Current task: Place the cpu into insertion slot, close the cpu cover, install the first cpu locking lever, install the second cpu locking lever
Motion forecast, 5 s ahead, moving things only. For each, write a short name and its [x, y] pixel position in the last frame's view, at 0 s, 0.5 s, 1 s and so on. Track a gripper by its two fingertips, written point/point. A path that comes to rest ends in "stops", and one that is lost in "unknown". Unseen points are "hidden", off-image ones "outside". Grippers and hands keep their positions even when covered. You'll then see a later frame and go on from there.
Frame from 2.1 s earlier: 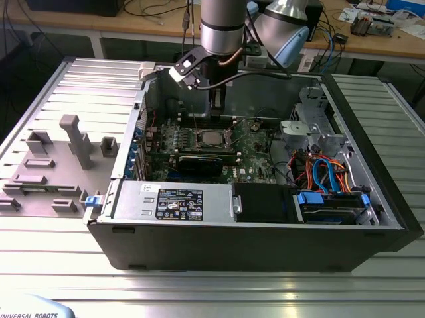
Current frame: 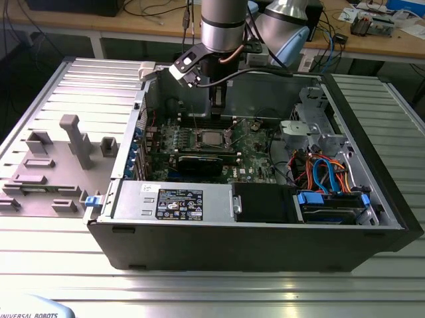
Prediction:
gripper: [215, 120]/[215, 120] [217, 120]/[217, 120] [217, 120]/[217, 120] [217, 120]/[217, 120] [219, 120]/[219, 120] [222, 120]/[222, 120] [226, 120]/[226, 120] stops

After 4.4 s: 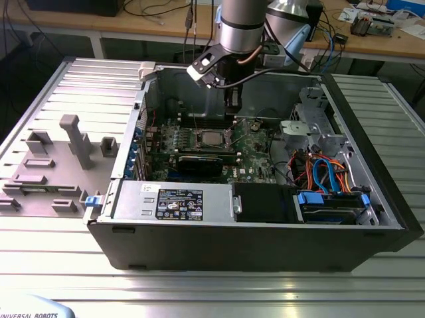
gripper: [228, 120]/[228, 120] [229, 120]/[229, 120] [229, 120]/[229, 120] [230, 120]/[230, 120] [232, 120]/[232, 120] [232, 120]/[232, 120] [233, 120]/[233, 120] [233, 120]/[233, 120] [234, 120]/[234, 120] [237, 120]/[237, 120] [239, 120]/[239, 120]

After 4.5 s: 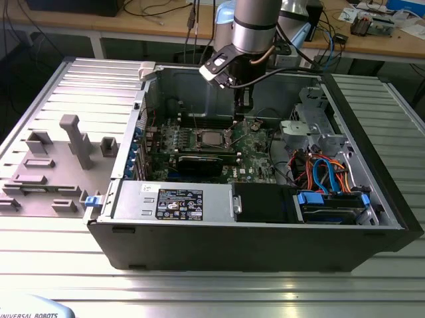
gripper: [237, 120]/[237, 120] [239, 120]/[239, 120] [239, 120]/[239, 120] [239, 120]/[239, 120] [240, 120]/[240, 120] [242, 120]/[242, 120] [242, 120]/[242, 120] [244, 120]/[244, 120] [246, 120]/[246, 120] stops

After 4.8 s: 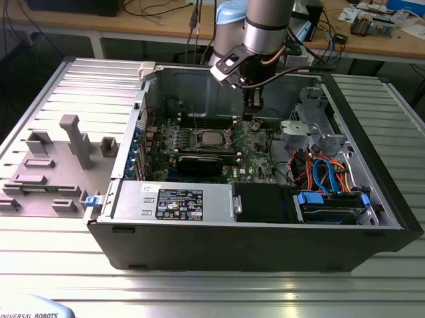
gripper: [247, 120]/[246, 120] [250, 120]/[250, 120] [253, 121]/[253, 121] [254, 125]/[254, 125] [254, 129]/[254, 129] stops

